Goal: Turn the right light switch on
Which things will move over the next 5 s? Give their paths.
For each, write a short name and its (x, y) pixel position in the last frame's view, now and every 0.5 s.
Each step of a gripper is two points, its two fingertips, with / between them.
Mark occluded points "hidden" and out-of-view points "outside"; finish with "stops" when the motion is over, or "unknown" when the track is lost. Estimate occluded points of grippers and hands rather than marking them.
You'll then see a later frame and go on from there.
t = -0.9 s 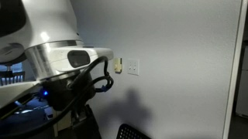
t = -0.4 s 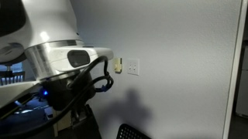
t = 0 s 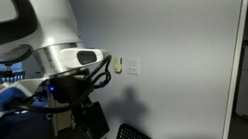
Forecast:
gripper: outside/(88, 132) (109, 111)/(89, 111) (116, 94)/(97, 99) (120, 82)/(105, 89) (121, 83)/(105, 90) (122, 80)/(108, 88) (127, 79)/(117, 87) (128, 77)/(119, 85) (128, 74)/(121, 82) (131, 74)/(125, 82) (133, 71)/(128, 79)

